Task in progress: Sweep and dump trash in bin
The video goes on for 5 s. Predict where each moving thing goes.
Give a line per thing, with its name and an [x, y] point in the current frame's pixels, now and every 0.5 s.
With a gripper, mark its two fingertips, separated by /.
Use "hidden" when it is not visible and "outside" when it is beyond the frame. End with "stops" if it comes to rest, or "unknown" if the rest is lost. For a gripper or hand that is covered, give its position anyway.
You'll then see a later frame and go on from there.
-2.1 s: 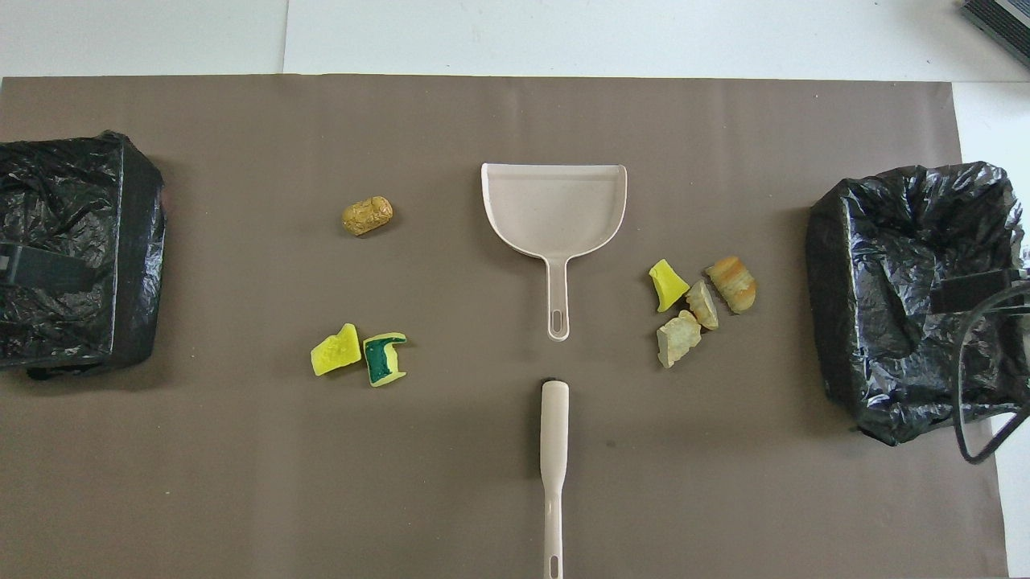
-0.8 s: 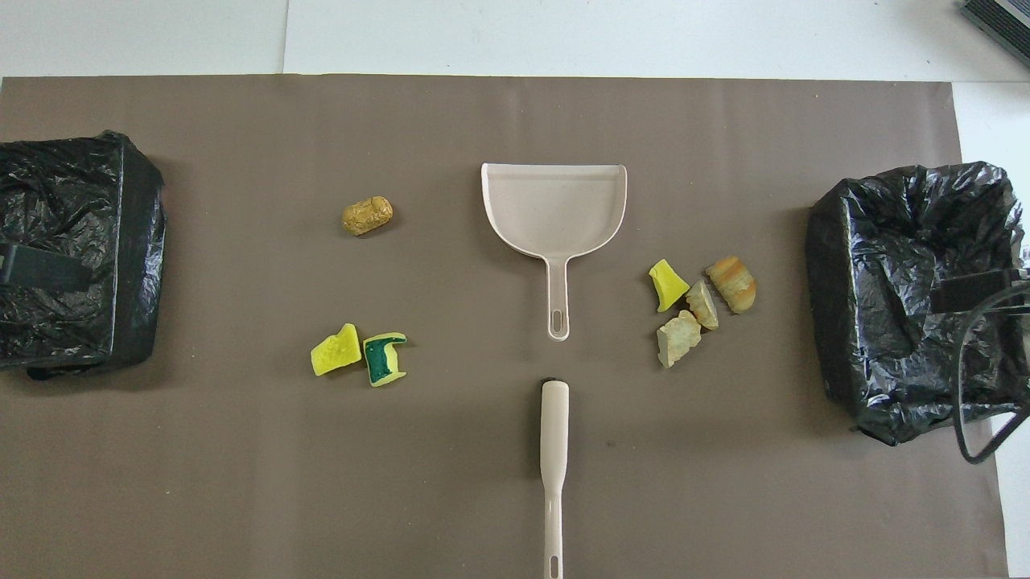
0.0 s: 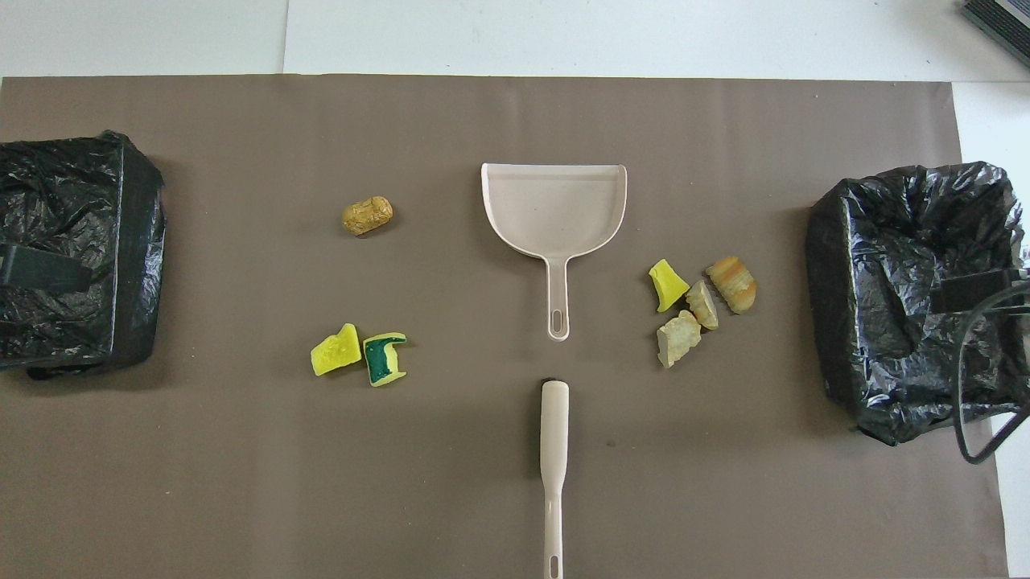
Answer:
beige hand brush: [554, 479] [554, 479] [554, 479] [554, 479] [554, 479] [554, 479] [554, 479] [554, 479] [554, 479] [548, 477] [518, 467]
robot's left gripper: [77, 279]/outside [76, 279]/outside [75, 280]/outside [87, 285]/outside [183, 301]/[86, 284] [395, 349]/[313, 340] [538, 467]/[467, 457] [585, 545]/[520, 537] [581, 534]/[522, 527] [559, 527]/[541, 525] [527, 515]/[509, 515]
robot's right gripper: outside/[940, 301] outside/[940, 301] outside/[940, 301] outside/[940, 301] outside/[940, 301] [1028, 308]/[935, 312] [965, 320]/[882, 324] [902, 311]/[827, 318] [858, 301]/[790, 309] [858, 301]/[789, 308] [842, 296]/[773, 305]

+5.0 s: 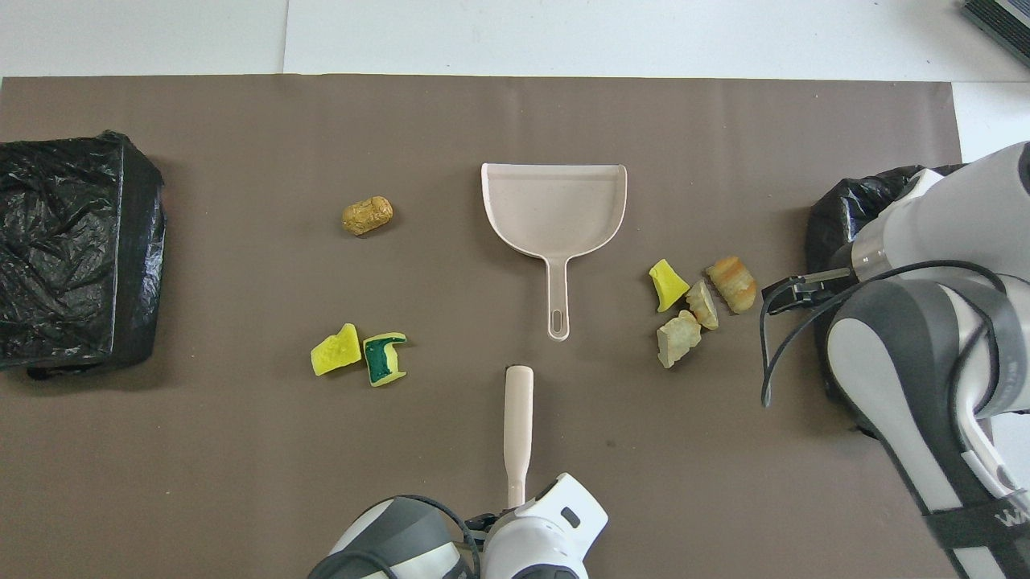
beige dustpan: [555, 222] [555, 222] [555, 222] [555, 222] [555, 222] [553, 222] [548, 224] [539, 268] [525, 325] [515, 367] [511, 377]
beige hand brush: [517, 466] [449, 424] [302, 331] [250, 321] [258, 334] [264, 335] [269, 336] [285, 340] [298, 343] [347, 363] [414, 396]
yellow sponge piece: [335, 351] [335, 351] hidden [335, 351] [335, 351] [335, 351] [335, 351] [335, 351] [335, 351] [379, 360] [443, 384]
green and yellow sponge piece: [383, 359] [383, 359] [383, 359] [383, 359] [383, 359] [383, 359] [383, 359] [383, 359] [383, 359] [419, 363] [474, 378]
robot's left gripper: [525, 515]/[507, 515] [428, 437]/[410, 440] [308, 367]/[289, 370] [263, 369]/[245, 371] [272, 375]/[254, 378] [273, 374]/[255, 376] [288, 378]/[270, 379] [300, 382]/[282, 383] [308, 384]/[290, 385] [346, 398]/[329, 399] [427, 444]/[410, 443]
robot's right gripper: [841, 296]/[772, 305] [747, 277]/[677, 283] [632, 265]/[569, 268] [598, 304]/[538, 310] [592, 298]/[539, 304] [574, 301]/[555, 303] [598, 295]/[581, 304] [625, 303]/[613, 320] [637, 342]/[631, 363] [615, 382]/[611, 403] [609, 393]/[605, 413]

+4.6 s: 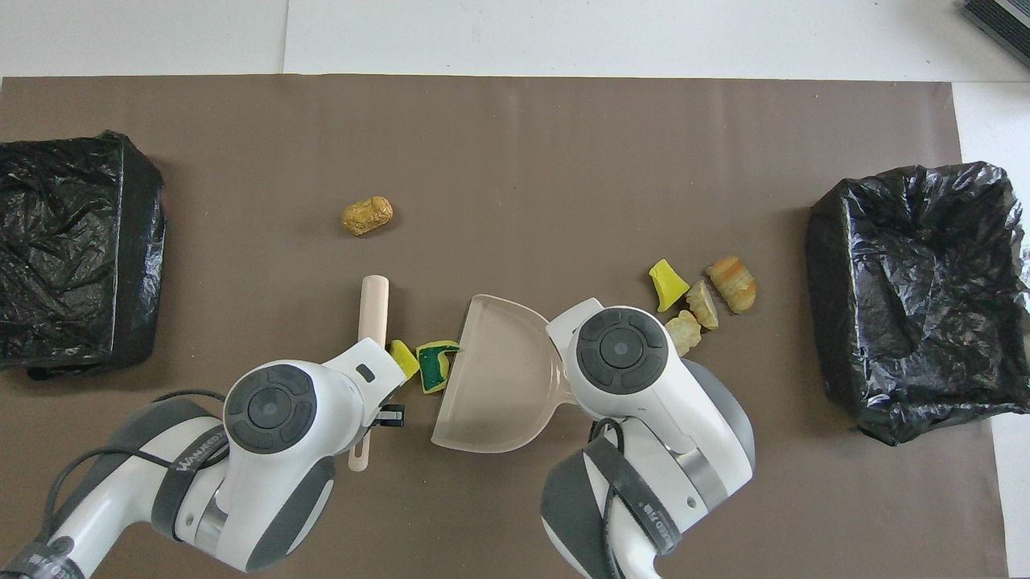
beige dustpan: [513, 376] [511, 378] [510, 378] [510, 371] [508, 344] [504, 323] [500, 328] stops
beige hand brush: [367, 372] [432, 405] [457, 408] [422, 355] [345, 295] [292, 253] [311, 258] [342, 273] [387, 298] [358, 257] [386, 262]
brown nugget: [367, 214] [367, 214] [367, 214] [367, 214] [367, 214] [367, 214] [367, 214] [392, 217] [440, 240] stops
yellow sponge piece: [397, 363] [460, 391] [486, 396] [476, 390] [472, 364] [470, 341] [465, 344] stops
green and yellow sponge piece: [435, 365] [489, 382] [509, 383] [505, 374] [502, 346] [500, 325] stops
robot's left gripper: [370, 410]/[353, 410] [440, 451]/[423, 450] [468, 434]/[450, 434] [399, 369]/[381, 371] [308, 309]/[290, 309] [297, 297]/[281, 296] [334, 313]/[319, 310] [381, 339]/[366, 334] [353, 319]/[338, 314] [350, 292]/[335, 286] [386, 315]/[372, 308]
robot's right gripper: [613, 389]/[608, 410] [609, 393]/[605, 413] [609, 393]/[605, 413] [601, 371]/[596, 391] [608, 338]/[602, 357] [597, 352]/[589, 372] [584, 357]/[577, 376] stops

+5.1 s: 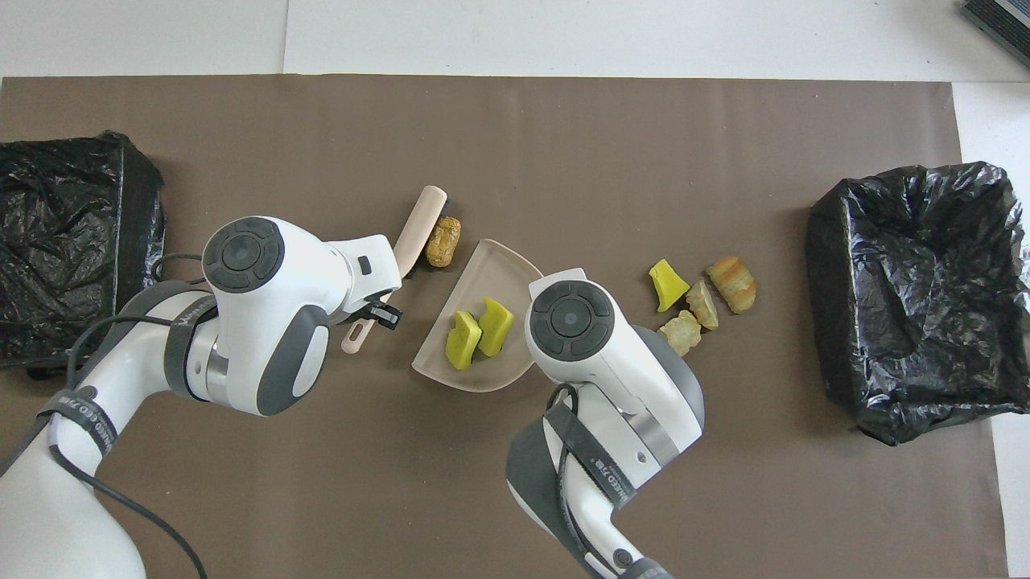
beige dustpan: [494, 325] [494, 325] [494, 325] [513, 311] [625, 273] [875, 259] [982, 288] [991, 312] [985, 315] [995, 320] [999, 314]
beige hand brush: [396, 267] [447, 321] [424, 306] [402, 289] [392, 298] [451, 399] [469, 464] [464, 478] stops
brown nugget: [443, 241] [515, 293] [513, 296] [530, 282] [638, 244] [885, 227] [993, 252] [969, 269] [908, 275] [879, 254] [871, 245]
yellow sponge piece: [462, 339] [473, 342] [470, 344] [484, 330] [589, 296] [836, 285] [955, 317] [956, 342] [960, 336] [945, 334] [926, 338]
green and yellow sponge piece: [494, 325] [502, 354] [502, 355] [516, 342] [627, 311] [879, 300] [1000, 324] [1005, 338] [942, 341] [892, 341] [887, 341]
robot's left gripper: [391, 322]/[377, 315] [434, 367]/[420, 360] [415, 353]/[399, 346] [388, 331]/[372, 326] [389, 359]/[373, 355] [462, 439]/[445, 438] [481, 509]/[463, 510] [475, 526]/[458, 527] [473, 528]/[455, 529] [477, 525]/[445, 527] [483, 466]/[420, 466]
robot's right gripper: [589, 360]/[580, 378] [589, 360]/[580, 378] [589, 360]/[580, 378] [636, 336]/[626, 355] [803, 305]/[793, 326] [1012, 304]/[1002, 326] outside outside outside outside outside

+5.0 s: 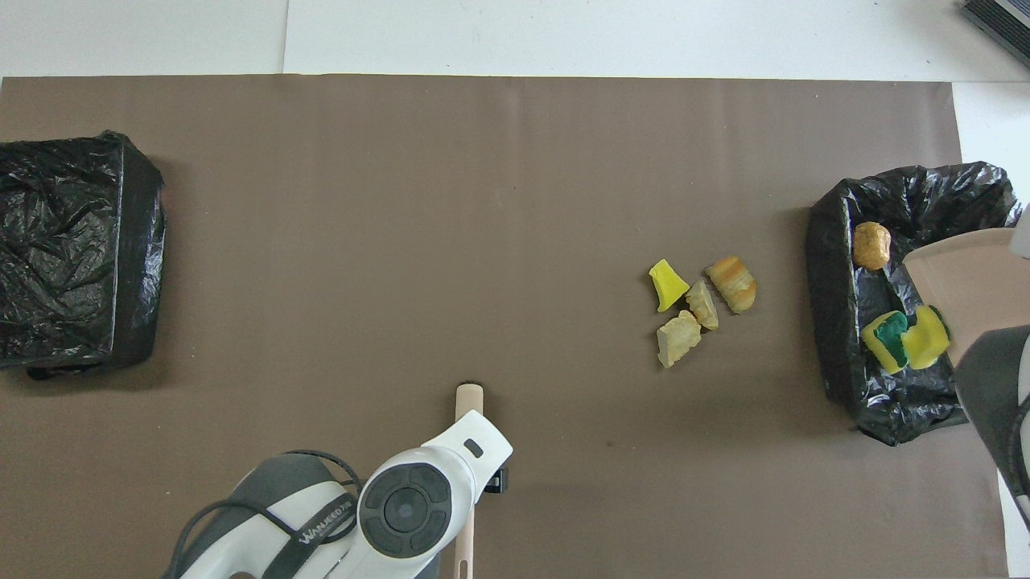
beige dustpan: [999, 314] [1005, 287] [1005, 264] [923, 250] [765, 228] [624, 201] [522, 189] [475, 198] [466, 206] stops
robot's left gripper: [482, 461]/[419, 461] [421, 313]/[352, 307] [321, 245]/[240, 234] [169, 254]/[75, 240] [101, 254]/[4, 244] [108, 255]/[11, 244] [110, 259]/[14, 248] [109, 261]/[13, 250] [126, 247]/[30, 233] [233, 213]/[151, 193] [390, 211]/[321, 198]
robot's right gripper: outside outside outside outside [894, 262]/[880, 285] [669, 294]/[649, 305] [535, 278]/[514, 280] [483, 284]/[463, 282] [484, 288]/[440, 285] [510, 346]/[442, 346] [510, 484]/[443, 492]

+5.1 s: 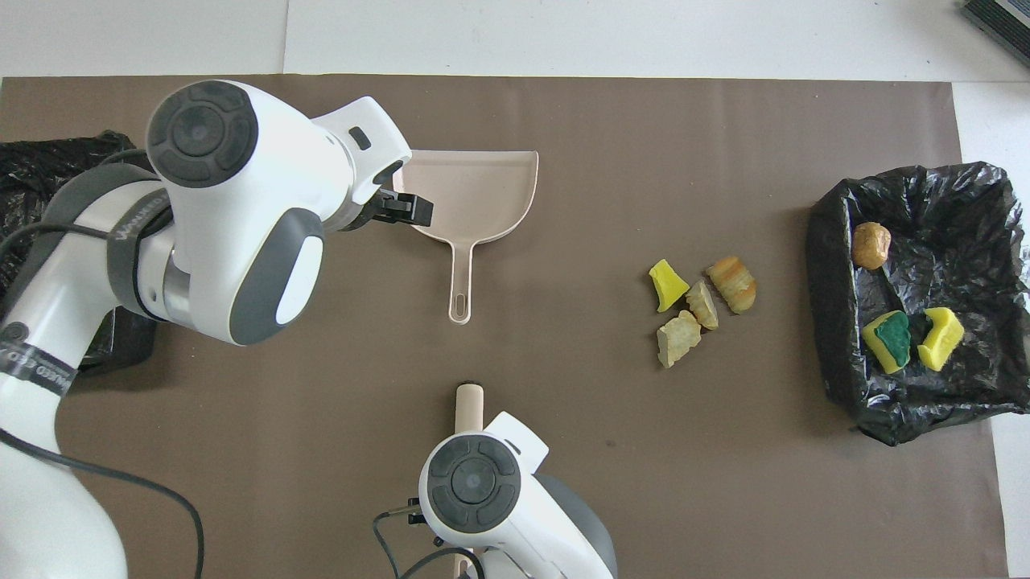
beige dustpan: [465, 207] [465, 207] [465, 207] [473, 206] [469, 203] [482, 204] [483, 230] [469, 258] [463, 287] [466, 313] [471, 323]
beige hand brush: [467, 482] [467, 482] [471, 484] [498, 487] [567, 464] [697, 382] [771, 320] [766, 313] [725, 331] [671, 351] [585, 376]
small yellow sponge wedge: [666, 285] [666, 285] [666, 285] [666, 285] [666, 285] [666, 285] [666, 285] [666, 285] [651, 284] [619, 282] [528, 283]
pale bread chunk: [678, 338] [678, 338] [678, 338] [678, 338] [678, 338] [678, 338] [678, 338] [678, 338] [660, 353] [635, 374] hidden
thin beige bread piece: [702, 302] [702, 302] [702, 302] [702, 302] [702, 302] [702, 302] [702, 302] [702, 302] [677, 312] [626, 328] [541, 355]
golden crusted bread piece: [732, 283] [732, 283] [732, 283] [732, 283] [732, 283] [732, 283] [732, 283] [728, 286] [696, 297] [645, 313] [561, 338]
robot's left gripper: [414, 214]/[346, 204] [473, 252]/[413, 243] [487, 277]/[434, 269] [469, 278]/[449, 276] [461, 275]/[441, 270] [445, 271]/[429, 260] [410, 282]/[399, 265] [378, 283]/[374, 263] [376, 304]/[374, 284] [379, 327]/[378, 307] [383, 336]/[382, 316]
robot's right gripper: [509, 503]/[442, 511] [510, 537]/[448, 545] [492, 540]/[467, 543] [510, 547]/[492, 549] [639, 516]/[619, 519] [774, 427]/[754, 428] [808, 356]/[790, 360] [789, 363]/[771, 367] [752, 380]/[735, 382] [691, 402]/[674, 404] [604, 430]/[588, 432]

